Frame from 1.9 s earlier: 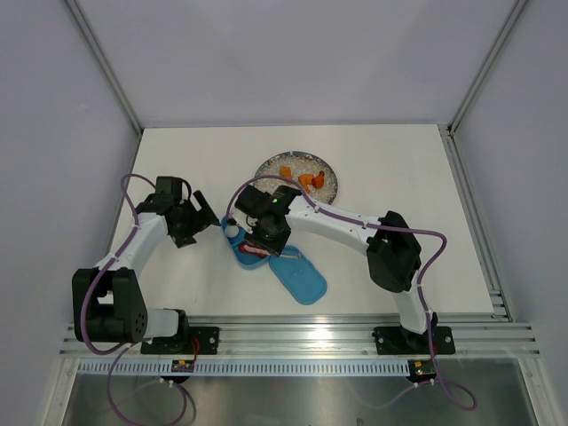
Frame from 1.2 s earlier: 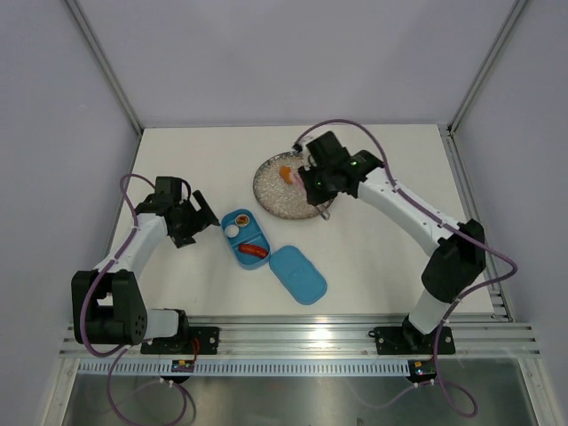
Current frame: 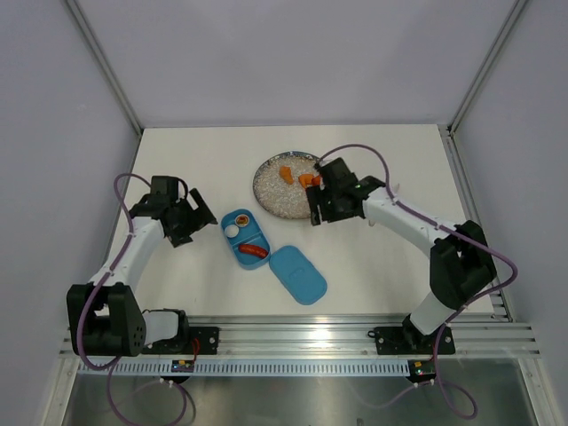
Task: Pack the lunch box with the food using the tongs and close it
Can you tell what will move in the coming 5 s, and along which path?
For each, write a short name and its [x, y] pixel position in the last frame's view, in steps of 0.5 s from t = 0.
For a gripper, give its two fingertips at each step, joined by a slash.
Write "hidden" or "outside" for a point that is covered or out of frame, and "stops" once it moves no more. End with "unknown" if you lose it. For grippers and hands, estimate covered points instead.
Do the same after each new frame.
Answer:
blue lunch box lid: [298, 275] [296, 274] [294, 273] [294, 264] [295, 254] [289, 265] [288, 265] [285, 265] [295, 260] [292, 247] [287, 239]
left gripper: [193, 241]/[217, 223] [192, 240]/[217, 221] [191, 238]/[216, 220] [210, 237]/[232, 221] [231, 236]/[251, 222] [244, 242]/[263, 229] [233, 236]/[255, 222] [228, 237]/[251, 223] [227, 238]/[250, 224] [242, 246]/[265, 234] [257, 248]/[278, 238]
right gripper: [315, 225]/[332, 221] [314, 249]/[322, 242] [313, 272]/[311, 264] [312, 265]/[313, 257] [312, 254]/[315, 249] [303, 240]/[309, 243] [302, 262]/[312, 262] [300, 268]/[304, 265] [310, 267]/[313, 263] [309, 256]/[311, 252] [303, 249]/[306, 246]

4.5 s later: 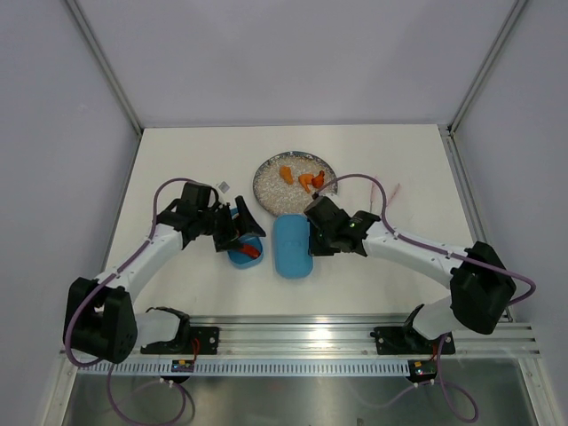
blue lunch box: [241, 238] [241, 238] [241, 238] [241, 238] [241, 238] [241, 238] [241, 238] [232, 241] stops
blue lunch box lid: [292, 246] [287, 239] [283, 239] [269, 235] [238, 226] [203, 226] [197, 225] [199, 225] [208, 226] [220, 220] [228, 218]
red sausage: [246, 249] [246, 249] [246, 249] [246, 249] [246, 249] [246, 249] [246, 249] [234, 254] stops
left gripper: [243, 247]/[266, 235] [258, 248]/[279, 238] [268, 242]/[277, 236] [262, 234]/[264, 231] [233, 223]/[236, 221] [202, 219]/[205, 218] [196, 217]/[200, 217] [197, 218]/[201, 217] [207, 218]/[211, 217] [223, 216]/[225, 214] [235, 218]/[236, 215]
right gripper: [309, 255]/[311, 251] [303, 249]/[305, 246] [298, 248]/[301, 245] [293, 247]/[302, 245] [289, 240]/[308, 241] [295, 237]/[306, 238] [273, 235]/[277, 234] [252, 249]/[255, 248] [295, 247]/[298, 245] [324, 240]/[328, 240] [330, 244]/[335, 245]

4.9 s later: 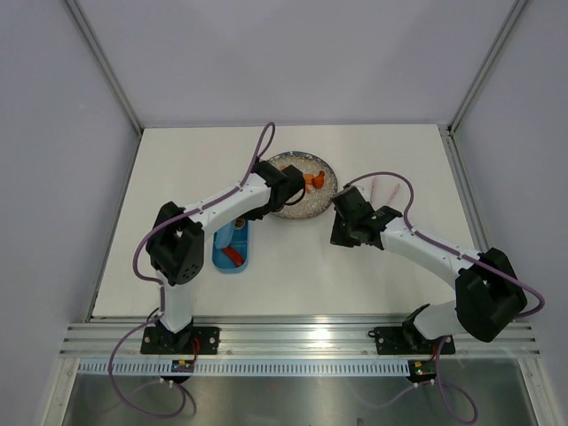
blue lunch box lid: [229, 217] [226, 218] [222, 220] [219, 226] [221, 231] [223, 235] [228, 236] [228, 240] stops
left gripper: [235, 217]/[237, 215] [233, 220]/[235, 217] [230, 223]/[232, 220] [228, 228]/[230, 225] [231, 232]/[233, 230] [235, 236]/[236, 233] [241, 240]/[240, 230] [241, 241]/[234, 197] [175, 233]/[218, 222] [182, 280]/[208, 257] [181, 272]/[204, 249]
right gripper: [330, 243]/[335, 244] [331, 246]/[335, 246] [330, 248]/[334, 248] [327, 248]/[331, 248] [327, 248]/[330, 248] [327, 249]/[330, 249] [328, 250]/[331, 250] [327, 248]/[330, 248] [302, 232]/[305, 232] [261, 203]/[266, 203] [252, 212]/[256, 212]

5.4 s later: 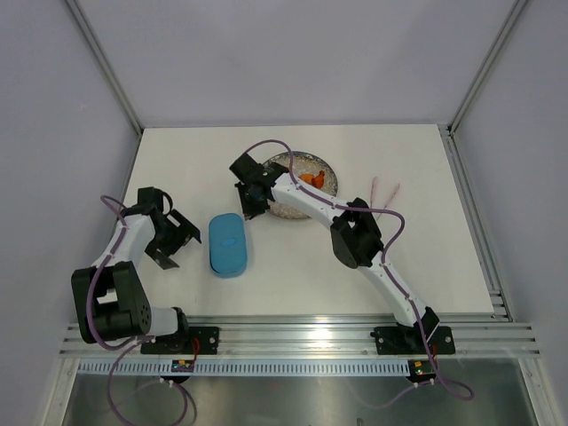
blue lunch box: [228, 247] [228, 247] [227, 247] [225, 248] [225, 248] [225, 248] [233, 248] [240, 248] stops
blue lunch box lid: [227, 243] [227, 243] [226, 244] [225, 245] [225, 245] [225, 245] [233, 245] [240, 244] stops
left gripper: [180, 266]/[201, 243] [182, 266]/[203, 243] [185, 267]/[205, 244] [187, 267]/[207, 244] [188, 268]/[207, 244] [189, 268]/[208, 244] [193, 269]/[212, 245] [193, 267]/[214, 244] [182, 254]/[205, 233] [188, 255]/[210, 235] [192, 256]/[214, 236]
right gripper: [245, 219]/[249, 219] [261, 231]/[265, 231] [250, 241]/[255, 241] [241, 248]/[246, 248] [248, 253]/[253, 253] [255, 257]/[260, 257] [256, 251]/[260, 251] [254, 243]/[259, 243] [256, 242]/[263, 241] stops

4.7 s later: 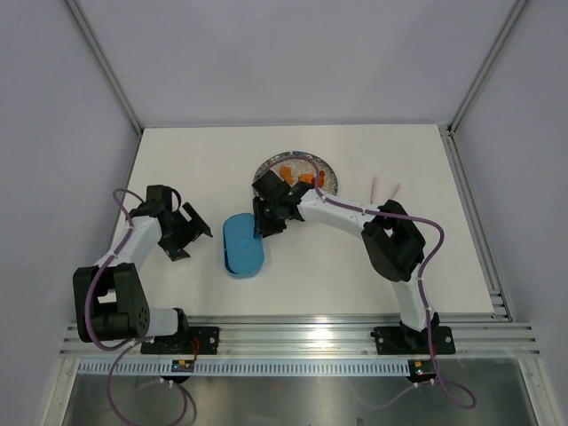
left gripper: [191, 256]/[212, 237] [194, 258]/[215, 237] [198, 261]/[218, 240] [201, 264]/[220, 242] [200, 265]/[219, 243] [198, 265]/[217, 243] [198, 265]/[217, 243] [198, 264]/[217, 243] [196, 260]/[216, 239] [195, 253]/[215, 232] [197, 250]/[219, 232]

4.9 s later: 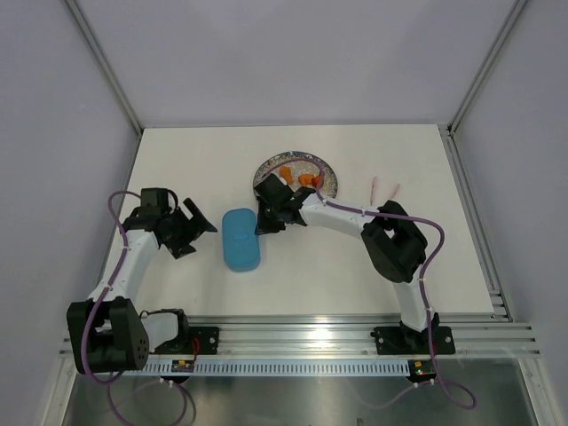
left gripper: [196, 250]/[218, 232] [201, 249]/[223, 231] [194, 237]/[218, 220] [181, 237]/[208, 220] [174, 239]/[203, 221] [171, 242]/[200, 224] stops
right gripper: [255, 233]/[258, 234] [255, 233]/[258, 234] [254, 231]/[263, 231] [248, 221]/[253, 221] [241, 224]/[246, 224] [238, 219]/[242, 219] [239, 252]/[243, 252] [239, 223]/[243, 223] [238, 223]/[243, 223] [235, 234]/[239, 234] [237, 251]/[241, 250]

